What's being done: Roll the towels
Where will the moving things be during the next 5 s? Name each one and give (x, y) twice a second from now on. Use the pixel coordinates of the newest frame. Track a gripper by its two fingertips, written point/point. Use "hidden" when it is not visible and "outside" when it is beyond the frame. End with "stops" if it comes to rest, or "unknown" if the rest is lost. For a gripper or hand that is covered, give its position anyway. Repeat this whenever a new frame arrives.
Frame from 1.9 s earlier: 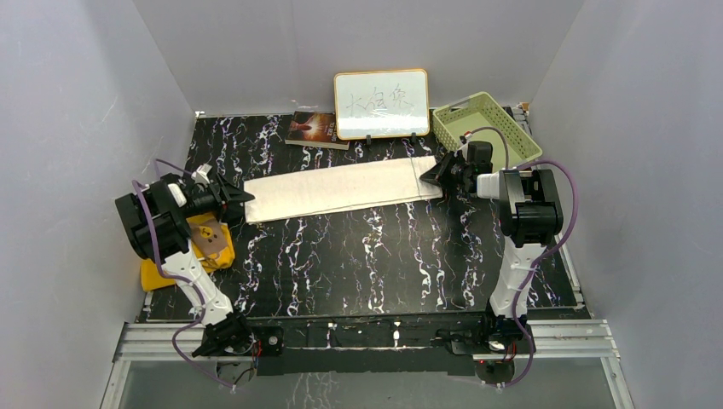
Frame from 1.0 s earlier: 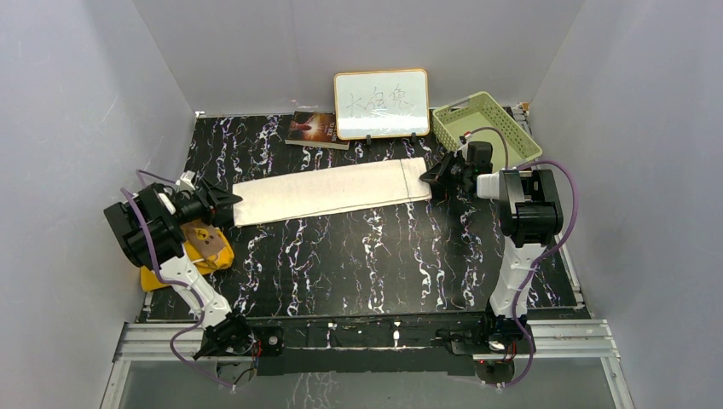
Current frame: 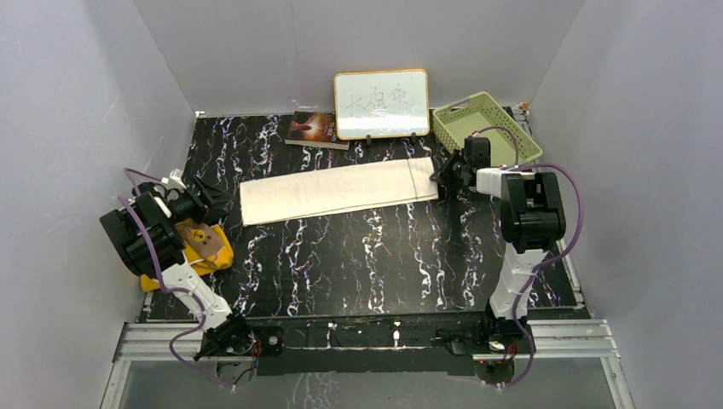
white towel: (339, 191) (339, 191) (340, 191) (311, 196) (299, 198) (298, 198) (298, 198) (298, 198) (321, 193) (350, 186) (333, 186)
robot's left gripper: (225, 212)/(233, 197) (249, 205)/(257, 194) (253, 209)/(253, 208) (215, 210)/(216, 209) (201, 205)/(202, 205) (206, 208)/(207, 207) (210, 206)/(211, 206) (211, 206)/(212, 205) (205, 210)/(221, 198) (217, 204)/(240, 186) (235, 206)/(256, 188)
robot's right gripper: (433, 178)/(434, 179) (433, 177)/(435, 179) (433, 177)/(434, 178) (402, 177)/(423, 188) (394, 174)/(418, 183) (381, 182)/(403, 185) (384, 188)/(395, 190) (382, 190)/(388, 191) (398, 190)/(400, 191) (454, 172)/(457, 173) (366, 148)/(368, 148)

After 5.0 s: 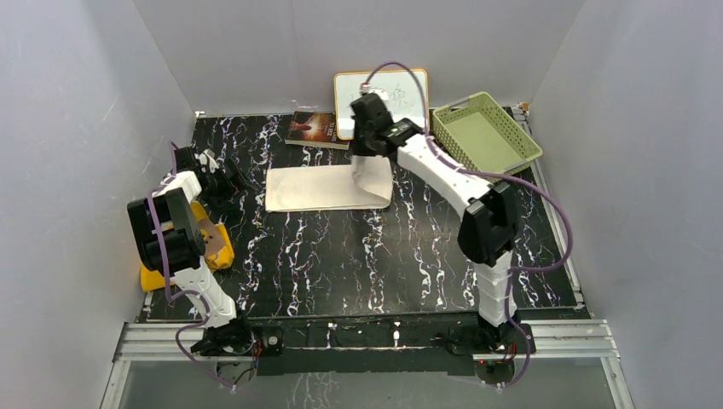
white towel: (331, 186) (314, 190) (311, 190) stops
robot's left gripper: (236, 207)/(257, 189) (226, 204)/(245, 183) (224, 203)/(243, 182) (225, 203)/(243, 182) (223, 198)/(241, 177) (272, 164)/(273, 164) (292, 181)/(293, 180) (285, 183)/(285, 183) (286, 191)/(286, 190) (284, 193)/(285, 192) (280, 187)/(281, 186)
robot's right gripper: (356, 149)/(359, 149) (286, 179)/(288, 179) (275, 183)/(277, 183) (269, 177)/(271, 177) (261, 177)/(279, 177) (341, 129)/(342, 129) (338, 183)/(339, 184) (362, 194)/(363, 195) (358, 194)/(372, 198) (348, 182)/(362, 184) (347, 174)/(361, 175)

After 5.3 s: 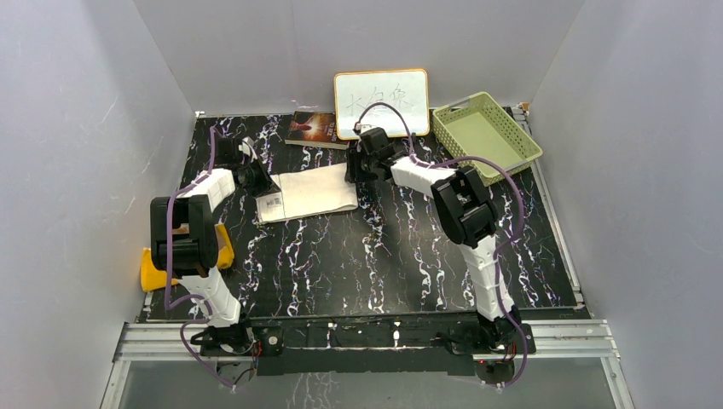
white towel: (307, 192) (332, 200) (357, 208) (341, 206) (325, 205) stops
robot's left gripper: (279, 190)/(280, 189) (277, 192)/(278, 192) (291, 189)/(292, 189) (294, 205)/(295, 204) (294, 184)/(295, 183) (311, 175)/(311, 174) (310, 175)/(311, 175) (303, 170)/(304, 169) (315, 236)/(316, 235) (309, 241)/(310, 241) (297, 232)/(298, 231)
robot's right gripper: (346, 179)/(357, 178) (360, 188)/(363, 188) (398, 233)/(400, 234) (322, 239)/(334, 256) (353, 188)/(358, 190) (328, 178)/(329, 179) (350, 175)/(352, 176) (351, 164)/(352, 164) (341, 233)/(343, 233) (345, 235)/(346, 235) (355, 227)/(367, 224)

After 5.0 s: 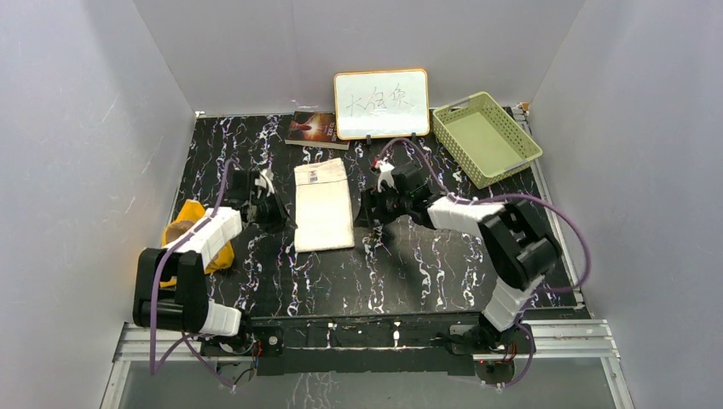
robot's left gripper: (296, 227)/(297, 226) (274, 213)/(297, 203) (263, 212)/(282, 198) (264, 213)/(283, 199) (265, 215)/(283, 202) (265, 216)/(283, 203) (269, 223)/(286, 210) (280, 221)/(289, 213) (301, 220)/(302, 219) (313, 227)/(313, 227) (307, 237)/(307, 236)
robot's right gripper: (353, 223)/(369, 217) (343, 256)/(345, 226) (327, 257)/(322, 233) (318, 255)/(316, 247) (320, 250)/(319, 236) (325, 245)/(324, 242) (320, 250)/(320, 248) (309, 239)/(310, 238) (318, 238)/(319, 238) stops

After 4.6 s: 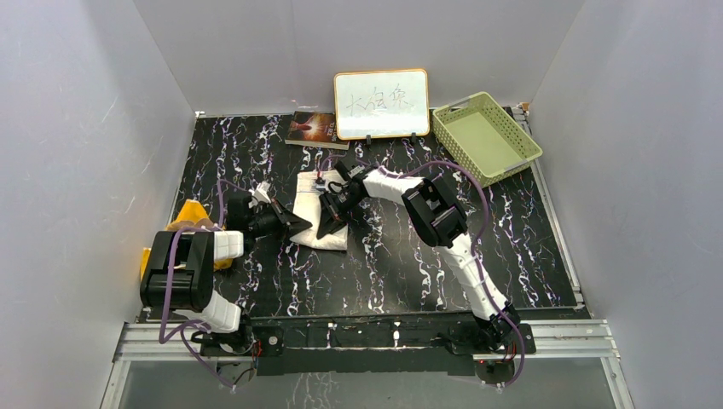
robot's left gripper: (311, 224)/(312, 223) (304, 237)/(305, 236) stops
robot's right gripper: (318, 238)/(319, 238) (315, 238)/(318, 239) (323, 221)/(333, 217) (303, 214)/(304, 213) (307, 244)/(308, 243) (331, 239)/(332, 238) (340, 229)/(341, 228) (320, 260)/(321, 243) (320, 255)/(318, 240) (311, 248)/(309, 238) (310, 241)/(310, 238)

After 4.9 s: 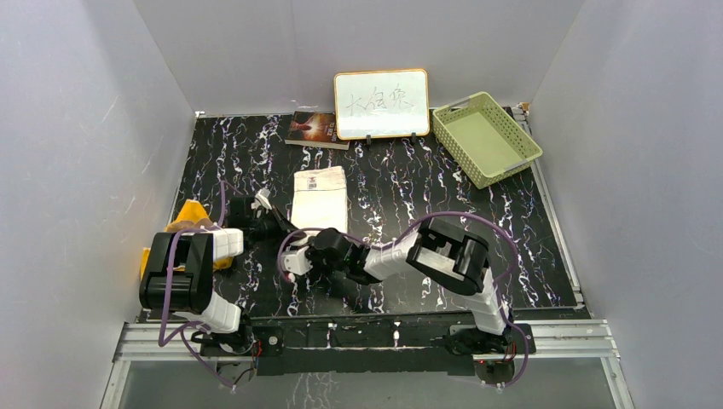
robot's left gripper: (304, 235)/(304, 234) (279, 209)/(281, 208) (280, 221)/(282, 219) (284, 224)/(286, 222) (293, 231)/(294, 229) (301, 238)/(303, 237) (301, 236)/(301, 235) (302, 235)/(302, 235) (303, 235)/(303, 234) (303, 235)/(304, 234) (289, 228)/(294, 224)
robot's right gripper: (311, 241)/(310, 238) (314, 242)/(314, 240) (303, 228)/(304, 227) (304, 252)/(305, 252) (305, 246)/(306, 247) (305, 244)/(307, 245) (306, 233)/(316, 234) (321, 245)/(330, 220) (320, 264)/(316, 240) (316, 251)/(314, 241) (323, 240)/(324, 236)

